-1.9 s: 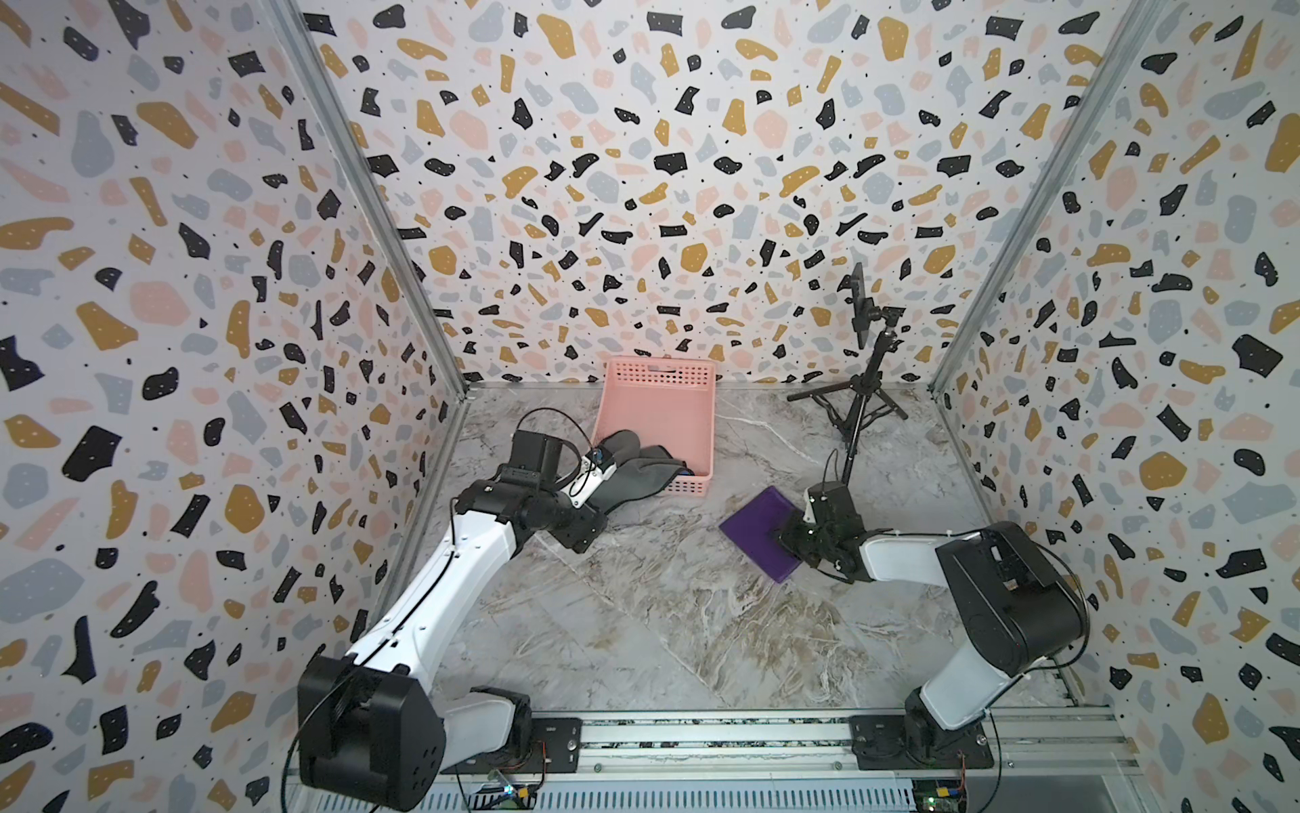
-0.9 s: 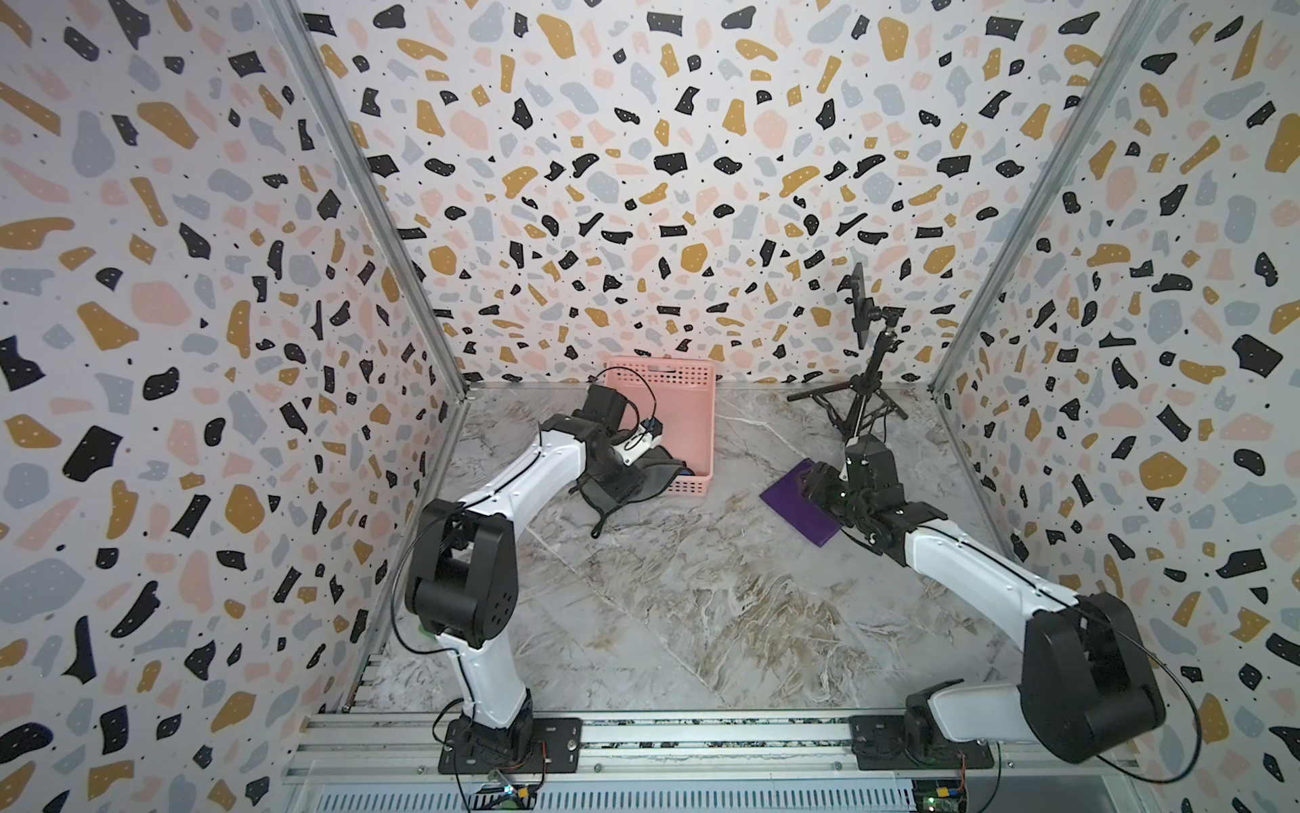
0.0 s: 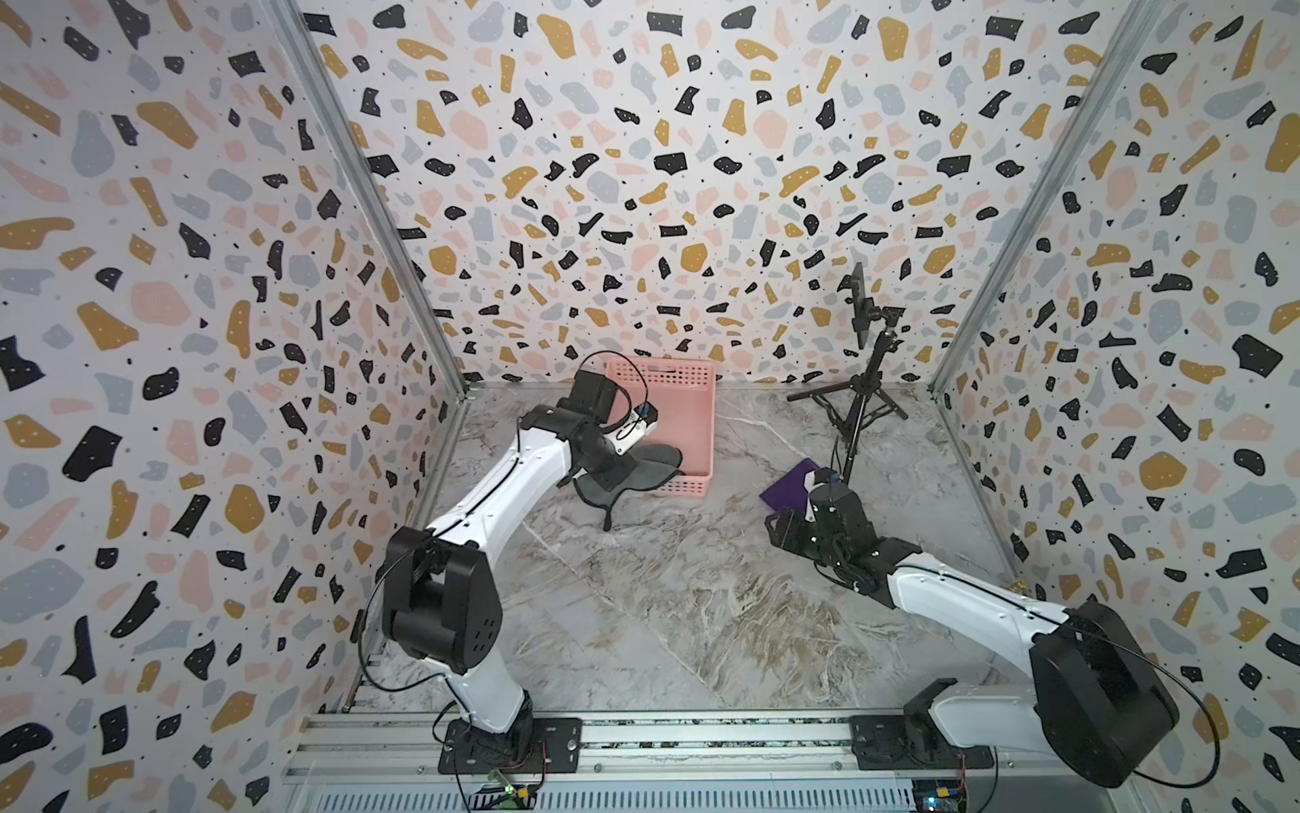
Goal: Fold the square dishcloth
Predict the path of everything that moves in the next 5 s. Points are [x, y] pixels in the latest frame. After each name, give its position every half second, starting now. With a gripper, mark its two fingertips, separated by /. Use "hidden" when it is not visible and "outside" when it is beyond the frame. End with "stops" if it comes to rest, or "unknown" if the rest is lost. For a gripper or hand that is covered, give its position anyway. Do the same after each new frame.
blue and grey dishcloth: [628, 476] [632, 502] [626, 545] [628, 558] [631, 572] [647, 575] [672, 571] [676, 569] [679, 568] [684, 576] [682, 523]
robot's left gripper: [622, 467]/[623, 468] [608, 483]/[609, 484] [602, 522]/[602, 523] [599, 528]/[600, 529] [586, 538]/[587, 540] [593, 548]/[603, 574] [634, 609]/[632, 641] [660, 612]/[654, 639] [662, 621]/[661, 624] [656, 588]/[656, 588] [599, 446]/[599, 447]
robot's right gripper: [766, 520]/[788, 528] [708, 542]/[738, 524] [660, 617]/[675, 571] [638, 594]/[647, 574] [674, 559]/[675, 558] [715, 535]/[716, 534] [730, 556]/[731, 556] [739, 565]/[740, 564] [733, 561]/[734, 561] [738, 554]/[739, 554] [745, 497]/[746, 497]

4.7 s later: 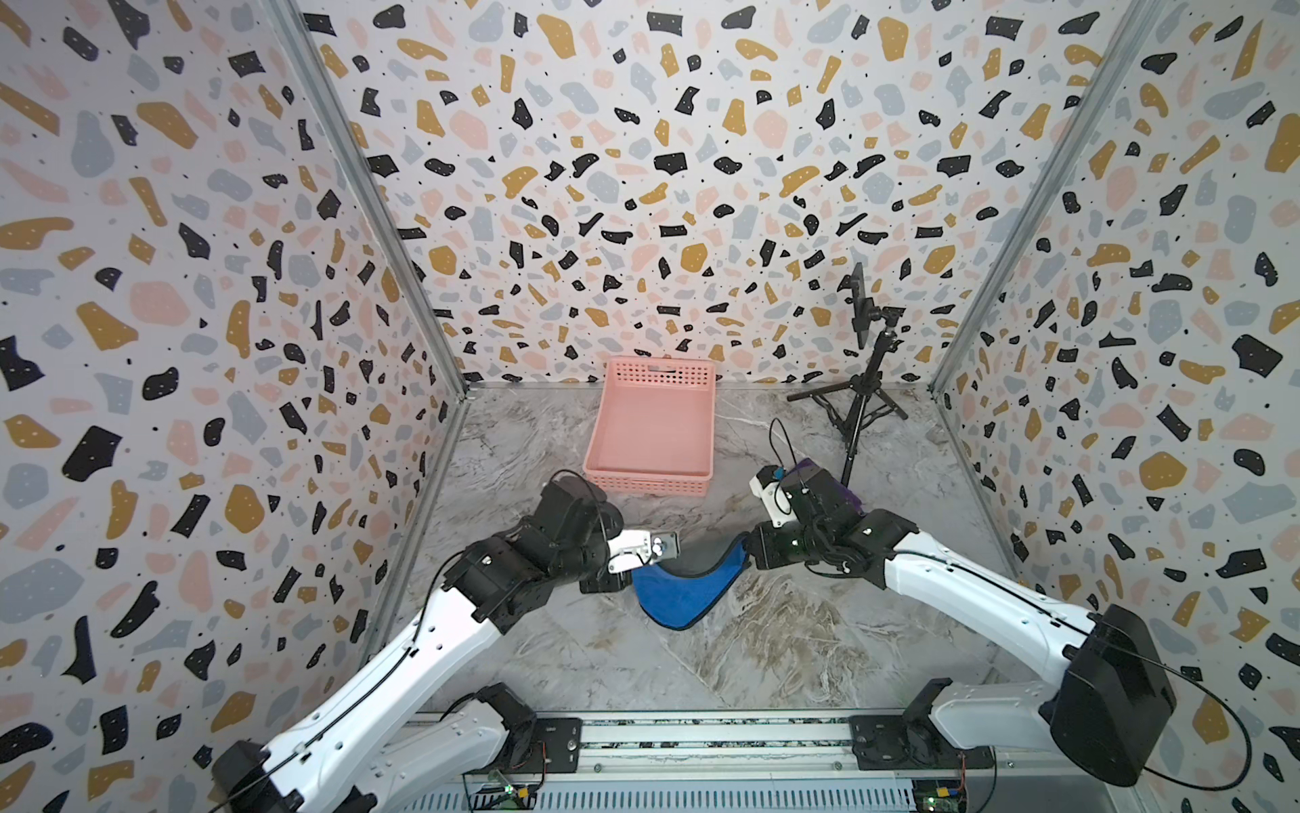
blue and grey dishcloth: [687, 581] [678, 484] [685, 551] [685, 574] [686, 597] [687, 620] stops
robot's left gripper: [639, 541]/[639, 542] [598, 414]/[599, 414] [585, 572]/[585, 573] [582, 628]/[583, 628] [597, 589]/[597, 589] [594, 567]/[597, 576] [600, 568]/[604, 587] [605, 568]/[610, 588] [599, 578]/[599, 579] [599, 566]/[599, 566] [579, 572]/[579, 573]
robot's right gripper: [744, 545]/[745, 545] [743, 450]/[744, 450] [761, 604]/[761, 603] [749, 669]/[750, 668] [745, 619]/[746, 618] [759, 583]/[775, 570] [752, 596]/[768, 586] [750, 603]/[783, 591] [752, 604]/[762, 601] stops

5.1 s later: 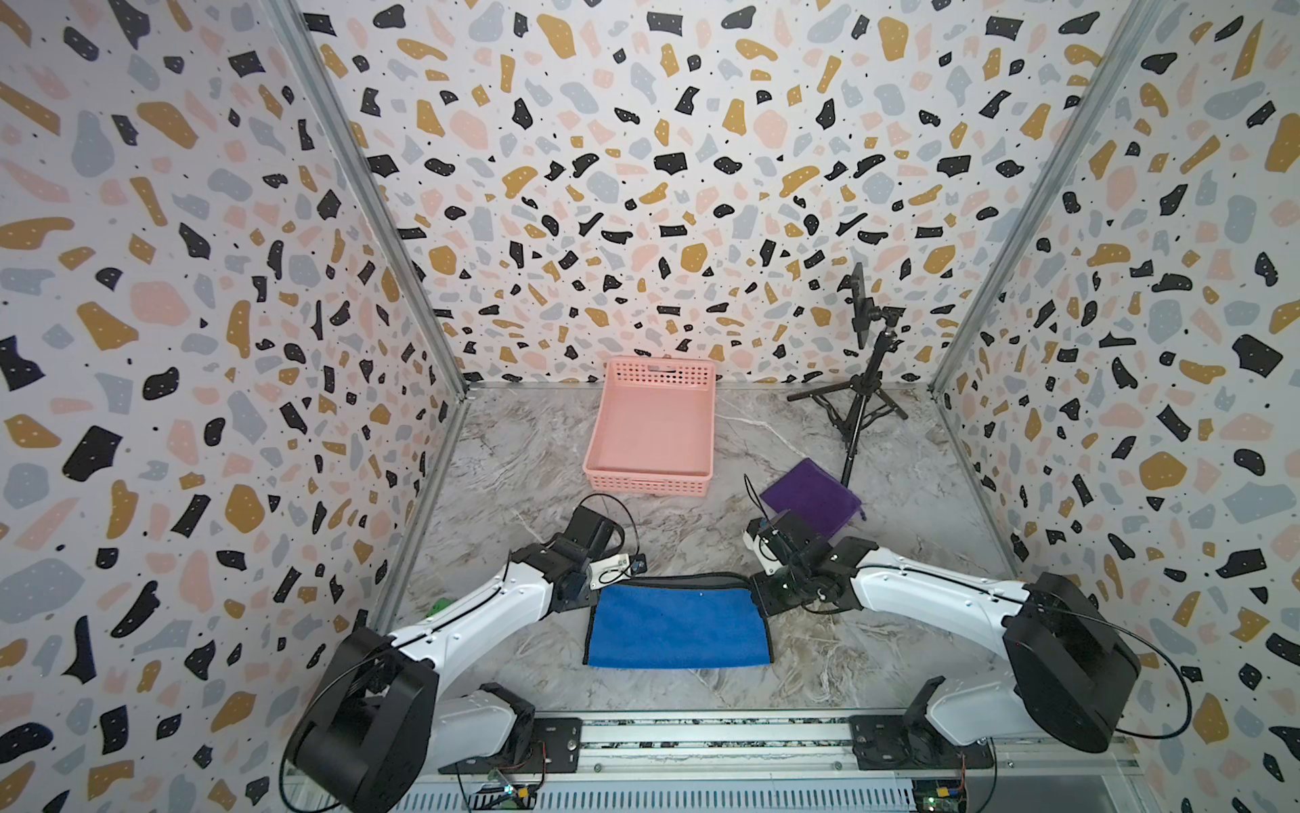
blue and grey dishcloth: [678, 620] [672, 615] [672, 612] [670, 609] [698, 600] [720, 601] [724, 606] [726, 598] [728, 590] stops
robot's left gripper: [578, 572]/[578, 573] [574, 568]/[574, 568] [578, 545]/[584, 577] [589, 608]/[589, 638] [618, 540]/[616, 568] [649, 527]/[648, 559] [657, 519]/[657, 548] [663, 508]/[666, 543] [682, 622]/[673, 663] [722, 665]/[708, 703] [743, 656]/[735, 678]
robot's right gripper: [753, 599]/[755, 598] [749, 588]/[754, 587] [748, 572]/[763, 566] [741, 630]/[742, 630] [748, 657]/[750, 656] [755, 610]/[755, 610] [744, 648]/[745, 648] [732, 587]/[732, 587] [716, 551]/[717, 551] [740, 557]/[740, 557] [740, 557]/[741, 557]

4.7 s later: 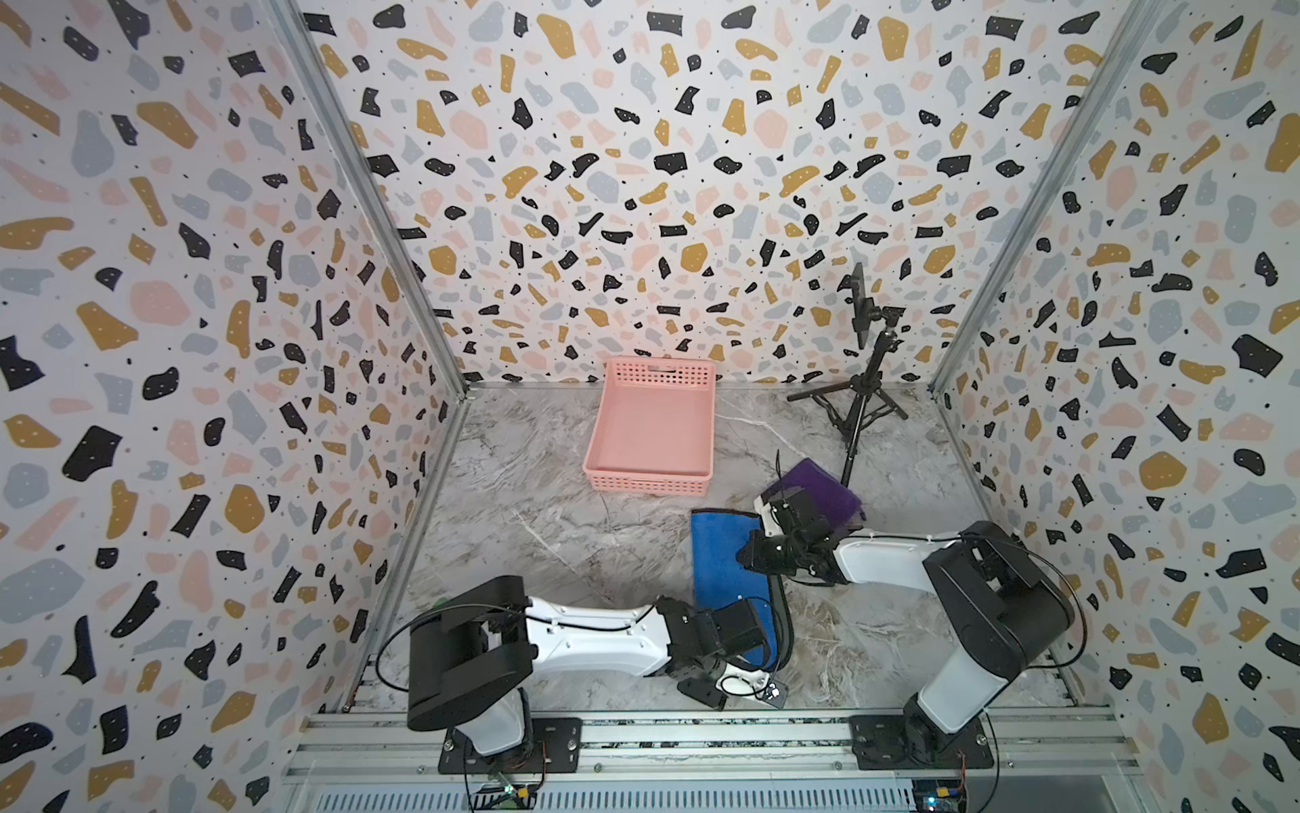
blue and grey dishcloth: [733, 591] [739, 591] [721, 610] [702, 628] [690, 636] [695, 623] [697, 617] [697, 614] stops
robot's left gripper: [733, 657]/[721, 693] [738, 664]/[737, 666] [687, 685]/[686, 687] [654, 669]/[654, 670] [692, 619]/[691, 620] [713, 578]/[711, 583] [711, 538]/[705, 570] [696, 543]/[697, 557] [683, 538]/[689, 566] [663, 578]/[666, 603] [617, 529]/[631, 556]
robot's right gripper: [740, 557]/[741, 557] [744, 560]/[745, 560] [721, 583]/[722, 583] [695, 615]/[695, 615] [730, 580]/[730, 580] [747, 572]/[747, 573] [772, 560]/[773, 560] [748, 588]/[749, 588] [727, 603]/[728, 604] [719, 612]/[719, 612] [708, 639]/[709, 639]

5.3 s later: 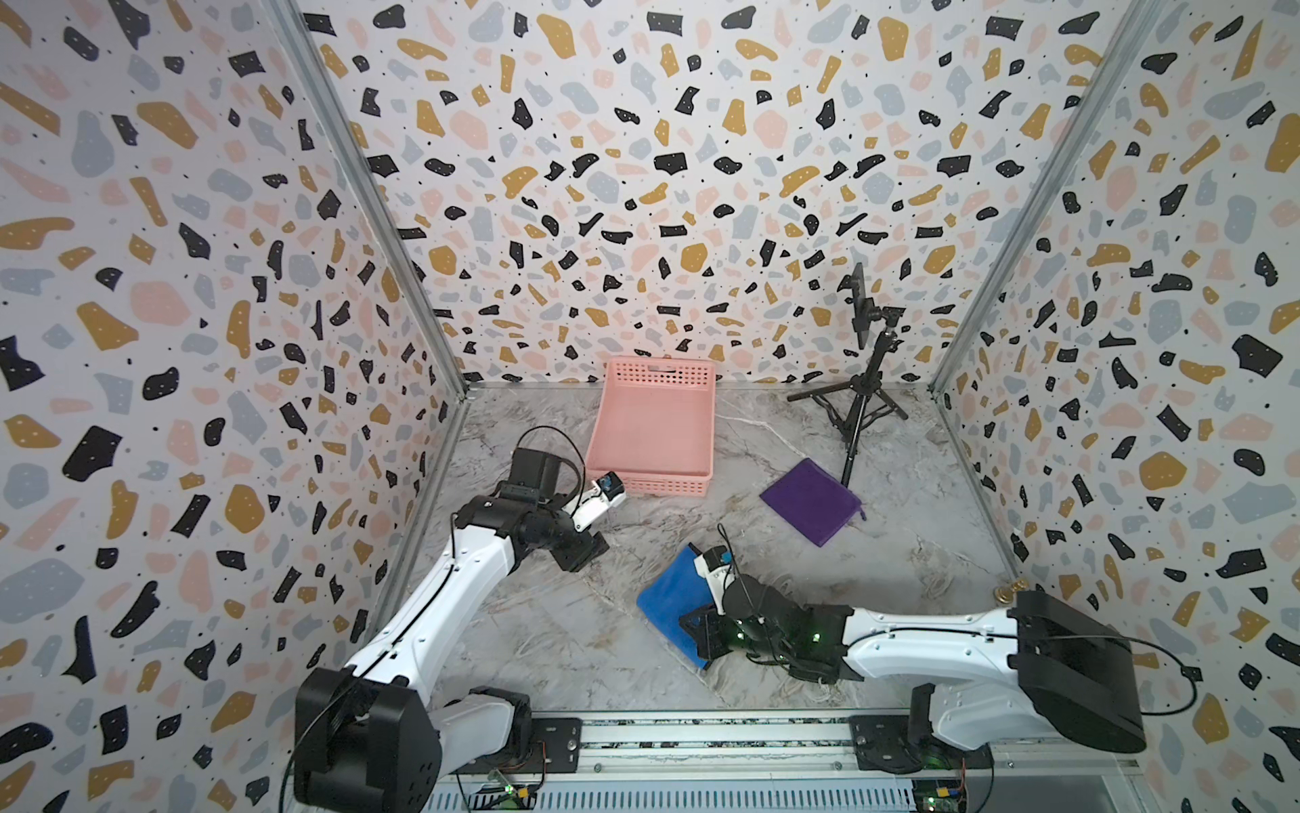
robot's left gripper: [588, 524]/[607, 549] [576, 528]/[596, 551] [572, 535]/[593, 559] [566, 535]/[593, 562] [539, 519]/[578, 541] [539, 504]/[579, 519] stops
robot's right gripper: [681, 622]/[683, 621] [682, 624]/[686, 623] [684, 563]/[688, 563] [685, 553]/[701, 551] [701, 584]/[721, 581] [784, 484]/[839, 480] [893, 524]/[952, 535] [886, 518]/[941, 531] [868, 497]/[921, 502] stops

